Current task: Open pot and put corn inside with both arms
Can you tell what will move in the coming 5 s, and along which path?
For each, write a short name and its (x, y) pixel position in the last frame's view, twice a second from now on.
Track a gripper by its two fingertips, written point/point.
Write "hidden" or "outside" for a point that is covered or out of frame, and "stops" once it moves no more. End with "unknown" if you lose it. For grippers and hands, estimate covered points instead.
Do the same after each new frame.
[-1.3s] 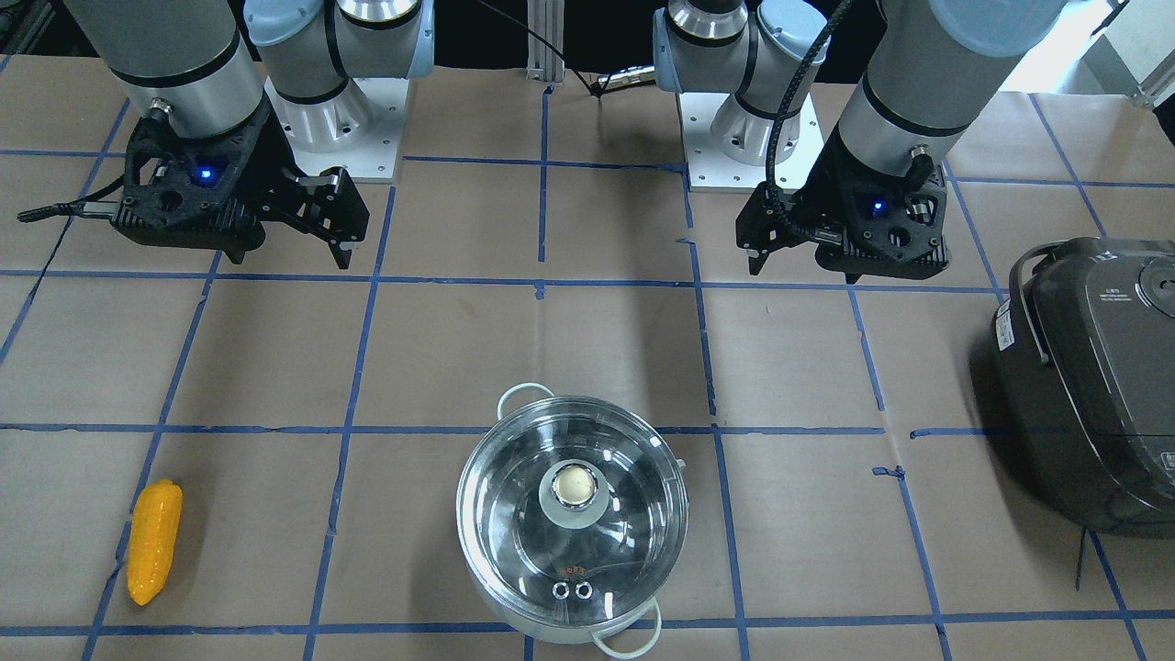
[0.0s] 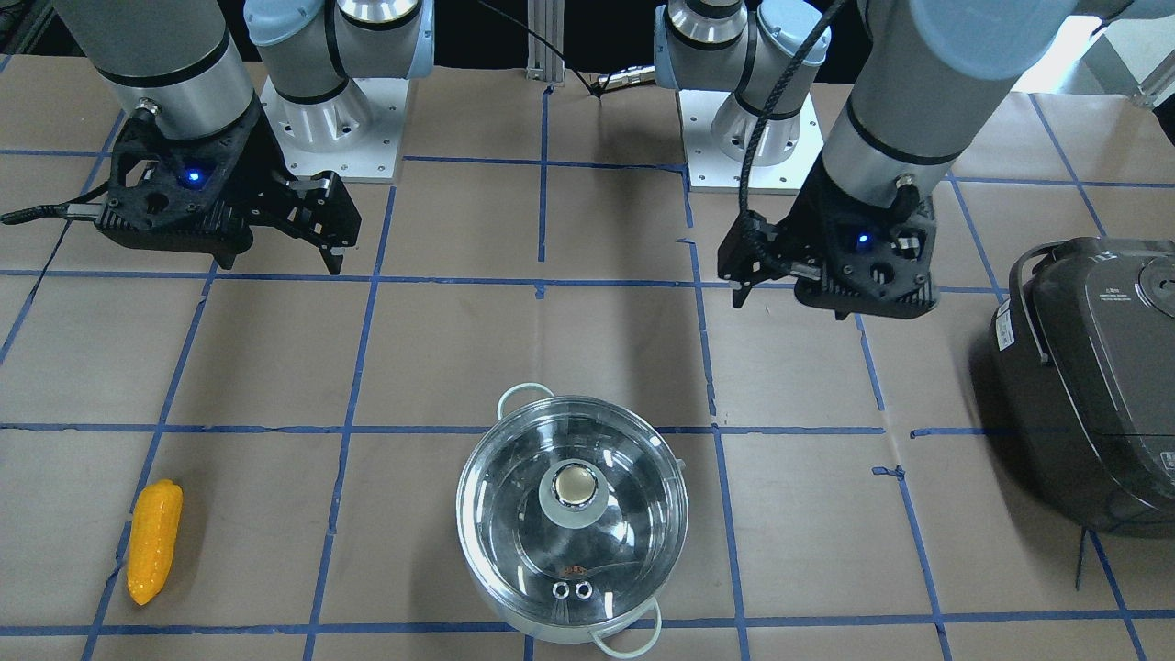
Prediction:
yellow corn cob: (154, 540) (154, 540) (154, 540) (154, 540) (141, 530) (126, 520) (119, 508) (196, 480) (390, 502) (503, 521) (565, 531)
glass pot lid: (573, 507) (573, 507) (573, 507) (573, 507) (574, 500) (575, 493) (585, 479) (675, 402) (816, 425) (841, 492) (851, 531)
robot's left gripper: (827, 314)/(735, 303) (699, 440)/(605, 421) (639, 490)/(550, 471) (621, 504)/(535, 484) (614, 505)/(532, 487) (604, 501)/(535, 486) (603, 467)/(556, 457) (690, 359)/(637, 351) (864, 412)/(812, 406) (900, 503)/(855, 501) (877, 523)/(835, 521)
robot's right gripper: (335, 271)/(237, 265) (252, 334)/(150, 326) (151, 457)/(59, 461) (151, 527)/(76, 535) (181, 551)/(115, 559) (164, 553)/(131, 557) (137, 519)/(101, 523) (199, 479)/(157, 485) (420, 523)/(378, 526) (569, 525)/(531, 526) (588, 527)/(553, 529)

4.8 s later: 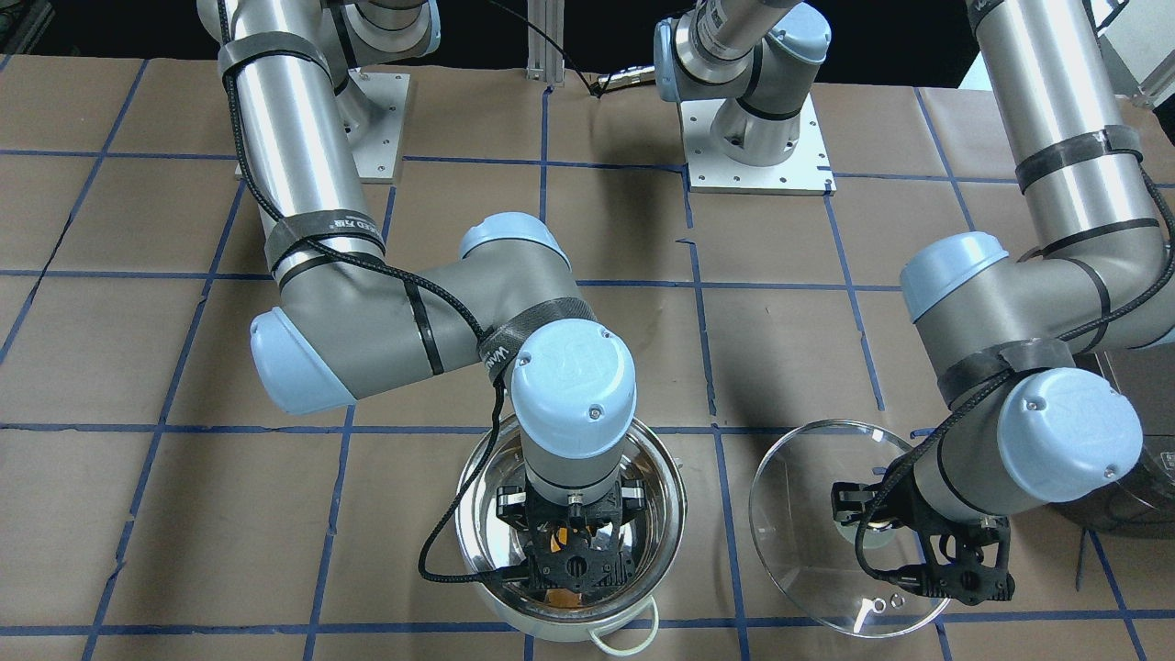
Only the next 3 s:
glass pot lid: (856, 529) (845, 533) (835, 538) stops
robot's left gripper: (887, 518)/(844, 516) (868, 525)/(828, 524) (868, 528)/(817, 527) (906, 508)/(828, 507) (923, 391)/(836, 388) (911, 304)/(819, 297) (887, 303)/(796, 293)
robot's right gripper: (588, 526)/(552, 527) (583, 529)/(551, 531) (596, 521)/(535, 525) (561, 448)/(471, 450) (402, 321)/(304, 317) (344, 244)/(258, 242) (348, 235)/(253, 233)

